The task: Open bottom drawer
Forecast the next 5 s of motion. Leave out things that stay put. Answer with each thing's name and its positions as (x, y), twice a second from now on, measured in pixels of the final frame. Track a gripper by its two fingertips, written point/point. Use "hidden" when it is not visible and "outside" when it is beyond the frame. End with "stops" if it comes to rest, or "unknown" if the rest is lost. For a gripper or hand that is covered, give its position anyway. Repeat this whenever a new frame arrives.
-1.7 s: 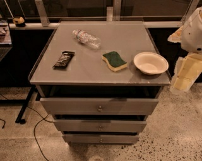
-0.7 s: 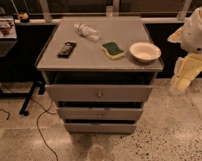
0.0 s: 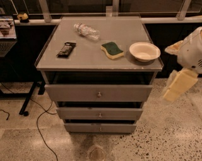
robot gripper with yellow fingers: (165, 50)/(164, 102) (157, 65)/(151, 112) (149, 79)/(138, 122) (141, 91)/(128, 131) (140, 94)/(127, 133) (141, 97)/(125, 136) (138, 106)/(121, 141) (136, 115)/(117, 146) (134, 119)/(116, 147) (134, 120)/(115, 147) (136, 123)/(116, 147)

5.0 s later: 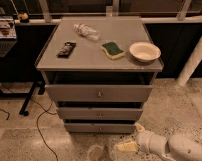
robot gripper with yellow fingers: (136, 123)/(116, 147) (135, 128)/(115, 147) (132, 131)/(116, 145) (128, 132)/(117, 142) (125, 134)/(119, 139) (123, 135)/(122, 137) (124, 134)/(122, 136) (123, 134)/(122, 135) (122, 134)/(121, 135) (122, 132)/(120, 133) (123, 128)/(121, 129)

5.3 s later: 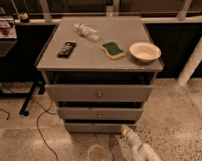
robot gripper with yellow fingers: (124, 125)/(122, 126) (124, 124)/(122, 125) (125, 120)/(123, 121) (124, 120)/(122, 121) (124, 120)/(122, 121) (124, 120)/(122, 121) (123, 120)/(122, 121) (124, 120)/(122, 121) (124, 120)/(122, 121) (125, 121)/(123, 122) (126, 121)/(124, 122)

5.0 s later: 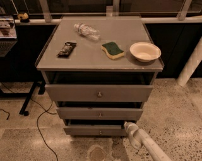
gray wooden drawer with metal knob: (100, 129) (100, 130) (100, 130) (100, 131) (100, 132) (100, 132) (100, 132) (100, 132) (100, 133) (100, 133) (100, 134)
robot gripper with yellow fingers: (126, 121)/(124, 122) (126, 122)/(124, 123) (125, 123)/(123, 124) (124, 124)/(122, 126) (124, 125)/(122, 127) (124, 125)/(123, 127) (125, 125)/(123, 128) (126, 127)/(124, 129) (125, 128)/(123, 130) (122, 130)/(121, 132) (120, 133)/(118, 135)

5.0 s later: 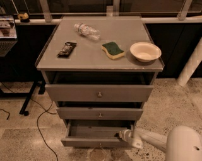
gray wooden drawer with metal knob: (100, 134) (100, 136) (100, 138) (100, 140) (100, 140) (100, 142) stops
robot gripper with yellow fingers: (120, 133)/(118, 135) (120, 135)/(119, 137) (122, 139)/(120, 141) (122, 142)/(121, 144) (121, 144)/(120, 146) (120, 146)/(120, 148) (121, 146)/(120, 148) (122, 146)/(121, 148) (125, 146)/(124, 148) (128, 146)/(126, 148) (127, 146)/(126, 148)

